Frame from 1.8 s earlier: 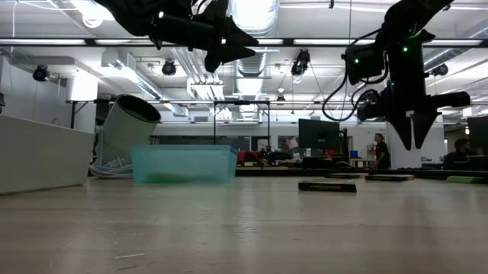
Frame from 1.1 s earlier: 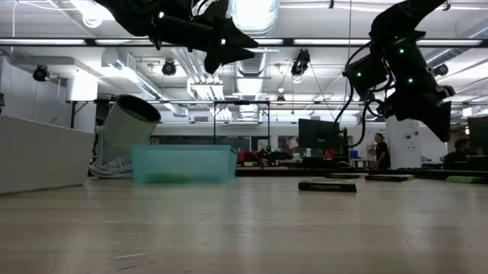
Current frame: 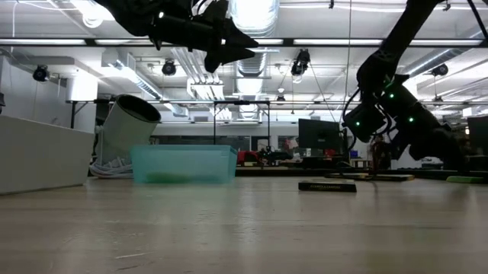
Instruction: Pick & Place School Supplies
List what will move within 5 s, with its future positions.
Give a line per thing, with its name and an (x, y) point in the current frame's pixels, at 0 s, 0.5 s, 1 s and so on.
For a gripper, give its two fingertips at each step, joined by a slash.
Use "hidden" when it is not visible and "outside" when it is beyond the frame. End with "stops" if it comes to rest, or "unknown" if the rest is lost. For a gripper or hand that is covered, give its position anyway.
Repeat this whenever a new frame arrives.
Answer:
flat green pack: (465, 180) (465, 180) (465, 180) (456, 180) (448, 180) (446, 180) (446, 180) (427, 180) (409, 181) stops
robot's right gripper: (470, 174)/(470, 174) (468, 173)/(468, 173) (467, 177)/(467, 177) (462, 179)/(462, 179) (428, 174)/(428, 174) (436, 151)/(436, 151) (461, 174)/(461, 174) (439, 182)/(439, 182) (388, 168)/(388, 168) (416, 164)/(416, 164) (416, 168)/(416, 168)

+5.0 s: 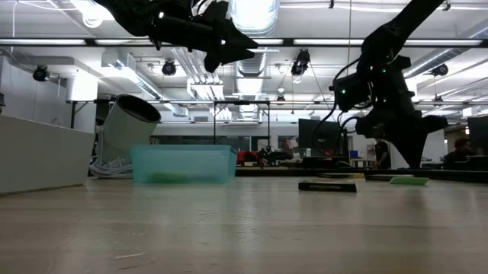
flat green pack: (409, 181) (406, 181) (359, 180) (346, 179) (338, 179) stops
robot's right gripper: (416, 168)/(416, 168) (420, 179)/(420, 179) (366, 176)/(366, 176) (351, 178)/(351, 178) (319, 143)/(319, 143) (341, 122)/(341, 122) (340, 122)/(340, 122) (338, 120)/(340, 123) (335, 118)/(340, 125) (339, 121)/(341, 127) (348, 152)/(341, 153)

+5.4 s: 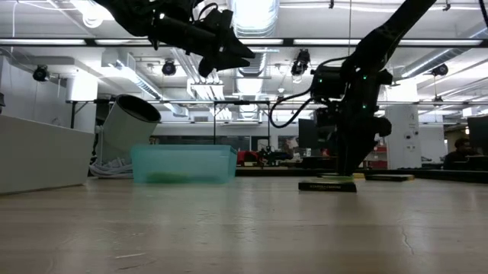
robot's right gripper: (346, 175)/(339, 175) (343, 178)/(337, 178) (343, 180)/(337, 178) (345, 184)/(338, 182) (345, 184)/(338, 182) (345, 184)/(338, 182) (343, 184)/(339, 183) (342, 182)/(340, 182) (342, 182)/(339, 182) (342, 182)/(339, 181) (335, 163)/(332, 162)

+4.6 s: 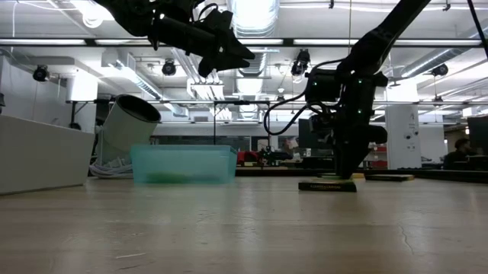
flat green pack: (337, 179) (337, 179) (337, 178) (337, 178) (336, 179) (333, 176) (326, 169) (325, 154) (322, 134) (313, 111) (305, 88)
robot's right gripper: (342, 181)/(339, 180) (334, 160)/(330, 160) (337, 171)/(334, 171) (340, 181)/(336, 180) (339, 181)/(336, 180) (338, 181)/(336, 180) (327, 171)/(326, 170) (330, 153)/(328, 153) (325, 135)/(324, 135) (326, 110)/(324, 111) (307, 82)/(306, 82)

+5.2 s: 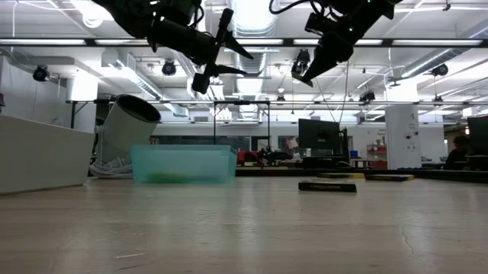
flat green pack: (302, 79) (285, 78) (269, 78) (255, 77) stops
robot's left gripper: (246, 74)/(251, 60) (249, 79)/(254, 65) (248, 79)/(254, 65) (248, 79)/(254, 65) (249, 79)/(254, 65) (246, 84)/(253, 70) (248, 82)/(252, 72) stops
robot's right gripper: (302, 80)/(302, 80) (278, 82)/(278, 82) (260, 78)/(260, 78) (257, 77)/(256, 77) (253, 73)/(253, 73) (256, 77)/(256, 76) stops

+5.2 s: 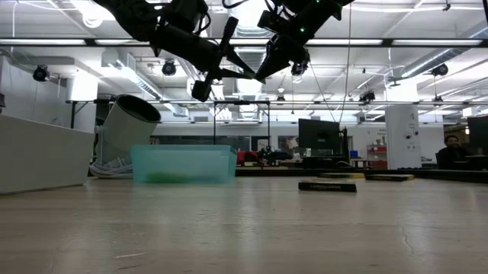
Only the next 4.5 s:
flat green pack: (255, 76) (253, 77) (253, 77) (253, 77) (253, 77) (253, 73) (249, 55) (201, 61) (114, 22) hidden
robot's left gripper: (249, 79)/(251, 75) (248, 80)/(250, 76) (249, 79)/(250, 75) (249, 79)/(250, 75) (249, 79)/(250, 75) (249, 74)/(251, 70) (244, 56)/(246, 52) (195, 60)/(197, 55) (146, 27)/(148, 20) outside
robot's right gripper: (257, 78)/(256, 77) (257, 78)/(256, 76) (257, 78)/(256, 76) (257, 78)/(256, 76) (266, 58)/(267, 58) (278, 23)/(276, 30) (292, 24)/(289, 32) (299, 34)/(297, 40) (299, 36)/(297, 44) (297, 39)/(296, 49)

